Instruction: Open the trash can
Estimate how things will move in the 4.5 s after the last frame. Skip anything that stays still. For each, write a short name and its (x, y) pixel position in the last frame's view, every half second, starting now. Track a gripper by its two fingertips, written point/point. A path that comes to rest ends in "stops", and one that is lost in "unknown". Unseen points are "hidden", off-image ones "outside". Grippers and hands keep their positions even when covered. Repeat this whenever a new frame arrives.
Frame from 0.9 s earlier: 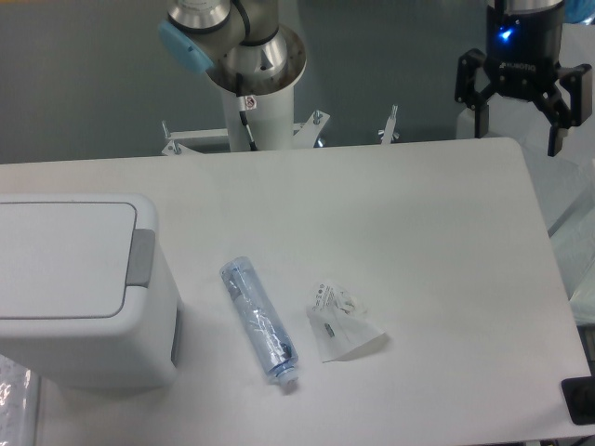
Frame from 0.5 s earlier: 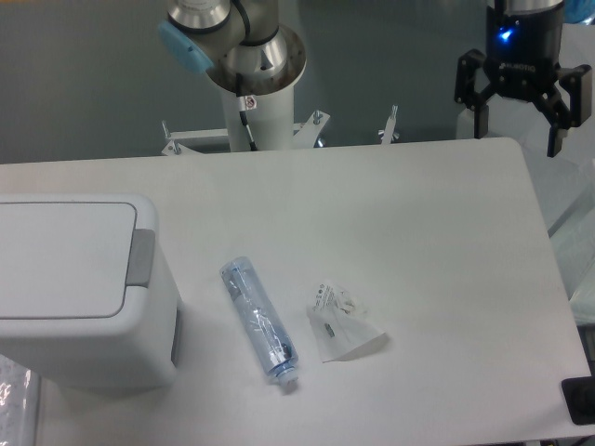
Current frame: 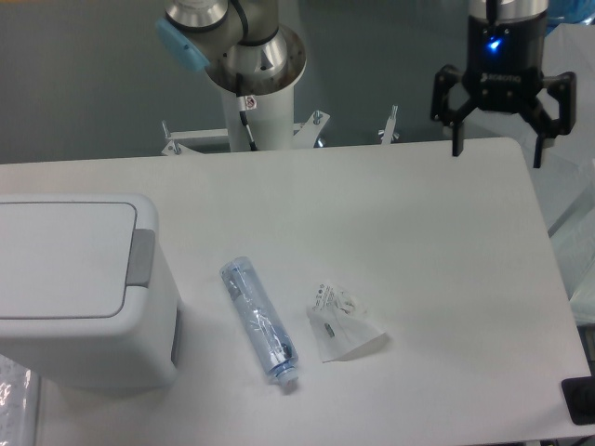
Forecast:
gripper: (537, 163)/(460, 155) (482, 193)/(402, 193) (370, 221)/(292, 217) (271, 248)/(197, 236) (246, 268)/(174, 259) (227, 275)/(155, 266) (221, 278)/(150, 268) (221, 279)/(150, 269) (221, 280)/(152, 270) (239, 279)/(160, 268)

